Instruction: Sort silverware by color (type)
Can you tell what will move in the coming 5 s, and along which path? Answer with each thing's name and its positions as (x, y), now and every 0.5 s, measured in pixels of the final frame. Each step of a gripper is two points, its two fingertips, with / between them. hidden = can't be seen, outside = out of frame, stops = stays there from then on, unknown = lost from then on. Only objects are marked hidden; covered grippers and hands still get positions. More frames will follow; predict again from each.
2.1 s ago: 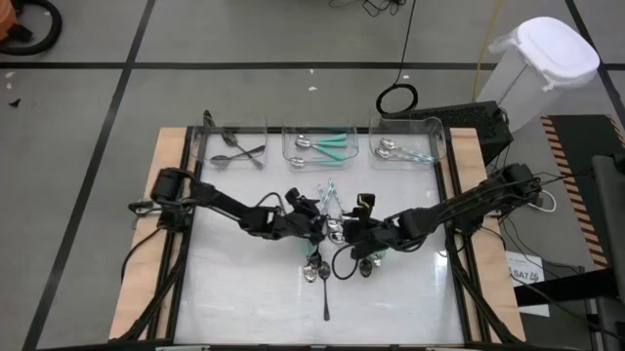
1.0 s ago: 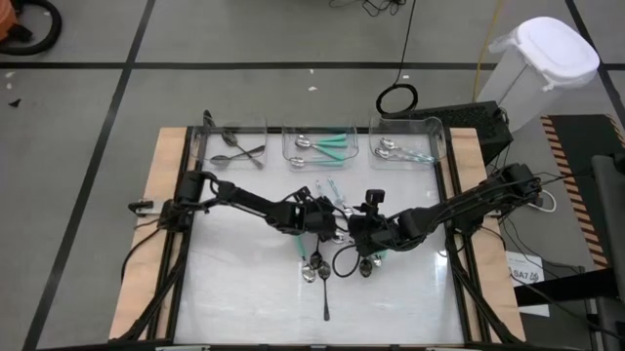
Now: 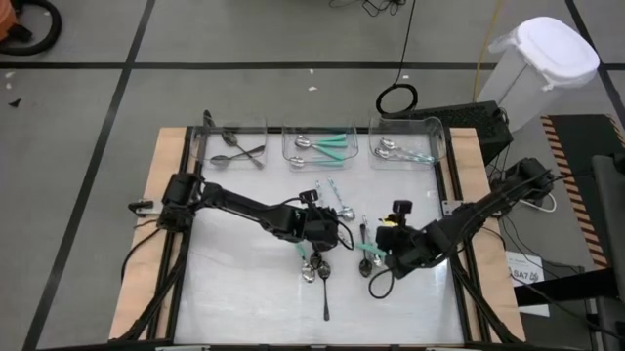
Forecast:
spoon with blue-white patterned handle: (329, 228) (338, 227) (348, 226) (349, 228) (350, 229) (350, 229) (349, 229) (350, 217) (366, 188) (382, 164) (397, 146)
robot's left gripper: (328, 212)/(328, 214) (340, 219)/(341, 220) (347, 223)/(347, 225) (348, 226)/(348, 228) (347, 227)/(348, 229) (347, 227)/(347, 228) (347, 227)/(347, 228) (335, 209)/(338, 225) (324, 208)/(326, 226) (320, 213)/(321, 230) (320, 215)/(321, 232)
robot's right gripper: (378, 227)/(380, 218) (376, 224)/(379, 215) (365, 235)/(368, 218) (362, 234)/(364, 220) (359, 232)/(360, 228) (359, 233)/(360, 224) (359, 230)/(360, 226) (363, 220)/(363, 216) (384, 188)/(384, 184) (406, 162)/(406, 158) (413, 143)/(414, 140)

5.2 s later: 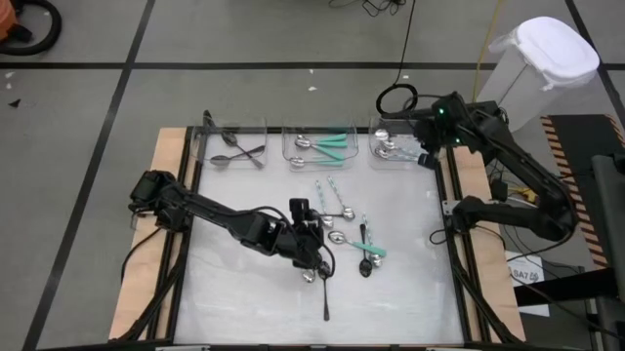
robot's right gripper: (416, 139)/(417, 136) (415, 146)/(415, 142) (413, 148)/(414, 145) (415, 149)/(417, 145) (423, 153)/(426, 148) (429, 158)/(432, 153) (433, 164)/(435, 159) stops

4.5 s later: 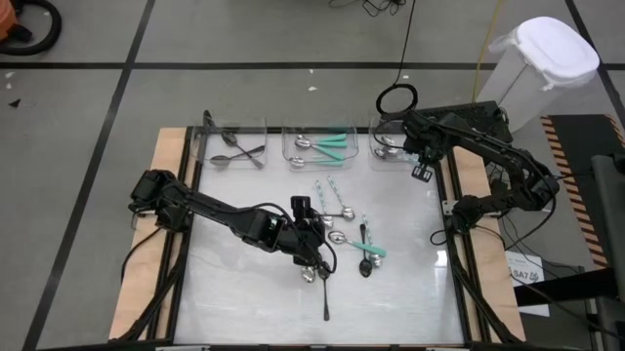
robot's left gripper: (321, 215)/(321, 232) (321, 215)/(321, 232) (321, 215)/(321, 232) (321, 215)/(322, 232) (321, 215)/(322, 232) (323, 218)/(323, 236) (330, 225)/(329, 243) (348, 235)/(345, 252) (350, 233)/(347, 249) (352, 233)/(349, 248) (350, 235)/(348, 242)
robot's right gripper: (430, 160)/(430, 160) (429, 164)/(432, 158) (428, 160)/(433, 152) (432, 154)/(436, 147) (414, 164)/(419, 158) (382, 185)/(385, 177) (368, 225)/(369, 216) (377, 236)/(377, 227) stops

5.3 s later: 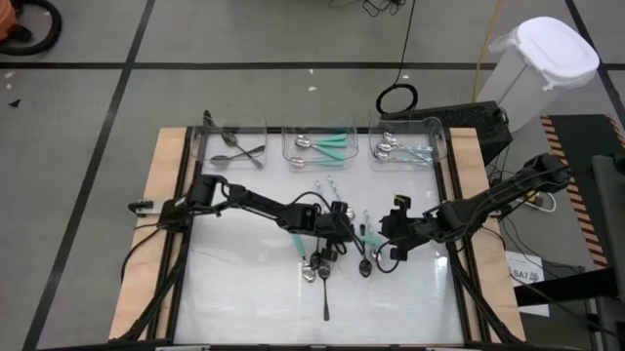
spoon with teal handle: (357, 238) (355, 237) (353, 235) (353, 235) (349, 229) (344, 222) (343, 222) (343, 224) stops
robot's left gripper: (348, 234)/(348, 235) (346, 233)/(346, 233) (344, 233)/(344, 233) (344, 233)/(344, 233) (344, 225)/(343, 229) (336, 207)/(336, 216) (334, 214)/(332, 223) (331, 216)/(330, 225) (329, 212)/(327, 218) (330, 213)/(329, 216) (330, 218)/(330, 219)
robot's right gripper: (378, 232)/(379, 222) (373, 231)/(373, 222) (368, 240)/(368, 231) (367, 239)/(368, 231) (367, 233)/(367, 230) (355, 227)/(355, 225) (355, 228)/(356, 225) (355, 228)/(356, 225) stops

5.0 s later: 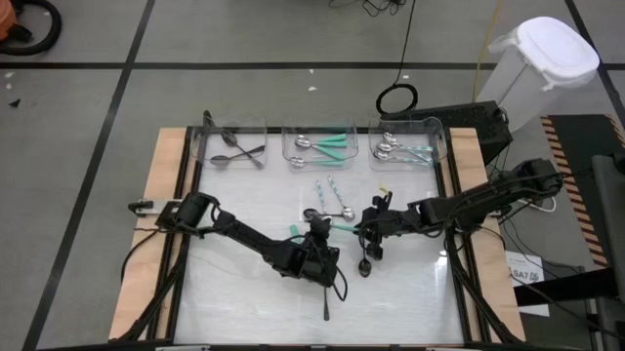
spoon with teal handle: (343, 227) (334, 212) (327, 186) (325, 143) (326, 137) (324, 138) (320, 140) (318, 141) (320, 148) (321, 153) (321, 153)
robot's left gripper: (330, 218)/(330, 219) (328, 213)/(328, 214) (317, 178)/(317, 180) (319, 143)/(319, 145) (324, 138)/(324, 140) (318, 142)/(318, 144) (317, 147)/(316, 148) (315, 146)/(315, 148) (315, 145)/(315, 148) (314, 143)/(314, 148) (316, 163)/(316, 169)
robot's right gripper: (353, 232)/(353, 228) (366, 229)/(367, 221) (372, 222)/(374, 213) (368, 225)/(369, 216) stops

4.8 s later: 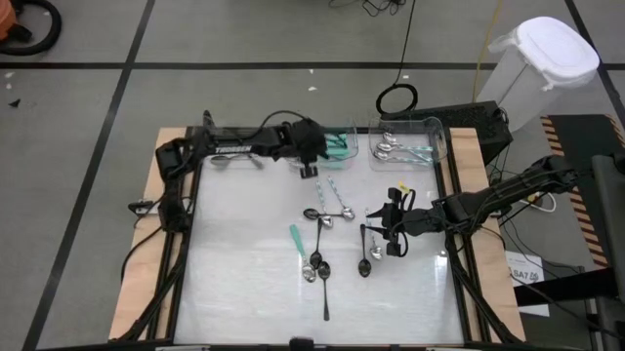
robot's left gripper: (316, 147)/(317, 153) (312, 194)/(312, 200) (322, 218)/(321, 224) (334, 213)/(334, 219) (338, 209)/(338, 218) (338, 208)/(340, 221) (333, 204)/(336, 217) (336, 209)/(338, 221) (335, 214)/(335, 216) (337, 216)/(337, 217) (337, 220)/(337, 220)

